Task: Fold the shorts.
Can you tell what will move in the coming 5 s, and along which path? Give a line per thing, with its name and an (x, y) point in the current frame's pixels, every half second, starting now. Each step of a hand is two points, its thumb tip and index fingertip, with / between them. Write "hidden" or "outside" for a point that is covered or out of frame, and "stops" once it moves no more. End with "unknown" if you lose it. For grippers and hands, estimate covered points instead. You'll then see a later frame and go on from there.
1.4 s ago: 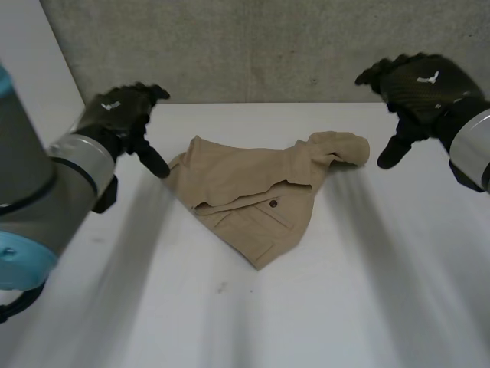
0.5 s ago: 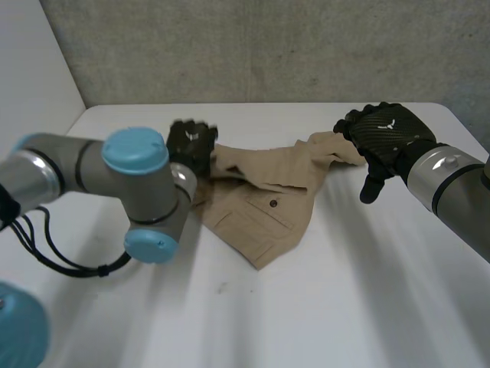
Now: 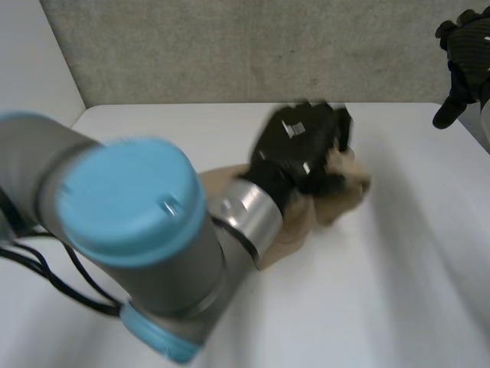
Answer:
khaki shorts: (268, 205) (274, 209) (280, 213) (265, 201) (166, 123) (151, 120) (192, 166) (233, 212) (239, 220) (237, 219) (234, 219)
left robot hand: (342, 182)/(348, 146) (279, 198)/(287, 161) (215, 213)/(227, 176) (165, 198)/(179, 165) (169, 63)/(177, 47) (172, 55)/(181, 39) (174, 131)/(188, 104) (177, 208)/(196, 169) (162, 181)/(176, 145) (143, 128)/(150, 99) (123, 76)/(123, 54)
right robot hand: (438, 124)/(438, 35) (430, 134)/(427, 47) (423, 144)/(416, 59) (417, 150)/(408, 67) (418, 141)/(409, 54) (404, 170)/(391, 86) (380, 225)/(359, 148) (355, 280)/(327, 211) (359, 239)/(334, 181) (369, 173)/(352, 127) (379, 107)/(369, 74)

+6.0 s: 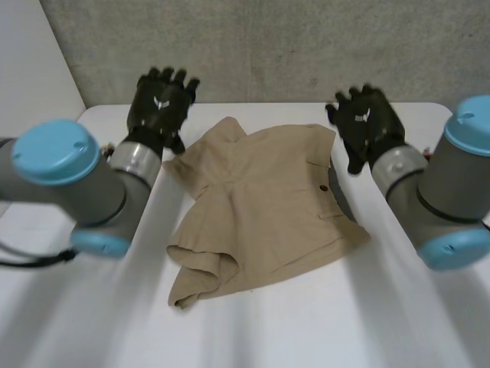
khaki shorts: (260, 205) (260, 205) (258, 205) (226, 215) (227, 214) (227, 214) (227, 214) (227, 214) (227, 214) (227, 214) (239, 199)
left robot hand: (180, 151)/(196, 81) (178, 258)/(194, 209) (173, 240)/(181, 216) (126, 200)/(131, 180) (138, 250)/(152, 202) (143, 286)/(160, 232) (144, 313)/(160, 268) (139, 310)/(152, 272) (136, 307)/(147, 275) (136, 304)/(146, 276) (120, 251)/(127, 229)
right robot hand: (354, 170)/(329, 108) (348, 270)/(314, 208) (350, 274)/(318, 213) (346, 275)/(318, 222) (343, 256)/(320, 217) (342, 248)/(321, 214) (342, 246)/(322, 212) (343, 247)/(323, 213) (344, 247)/(323, 213) (344, 247)/(324, 213) (357, 240)/(341, 215)

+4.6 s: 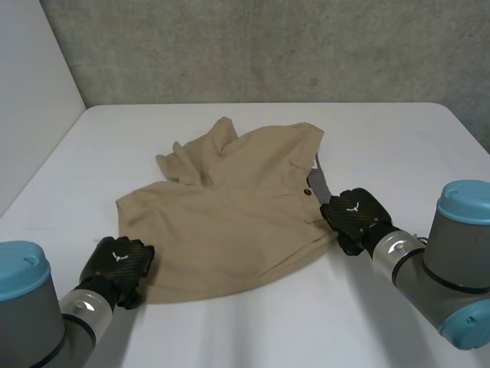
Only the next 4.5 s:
khaki shorts: (227, 214) (242, 195) (268, 230) (270, 228) (264, 213) (259, 199) (262, 230) (264, 255) stops
left robot hand: (136, 303)/(145, 276) (116, 238)/(122, 217) (129, 266)/(136, 247) (136, 271)/(142, 252) (139, 264)/(144, 246) (142, 258)/(147, 239) (146, 271)/(162, 225) (154, 270)/(177, 210) (167, 240)/(187, 197) (180, 211)/(197, 184)
right robot hand: (344, 247)/(324, 213) (360, 239)/(345, 216) (400, 280)/(371, 254) (398, 277)/(370, 251) (384, 259)/(362, 235) (370, 241)/(355, 220) (385, 282)/(354, 252) (396, 316)/(354, 278) (393, 314)/(353, 276) (390, 311)/(352, 273)

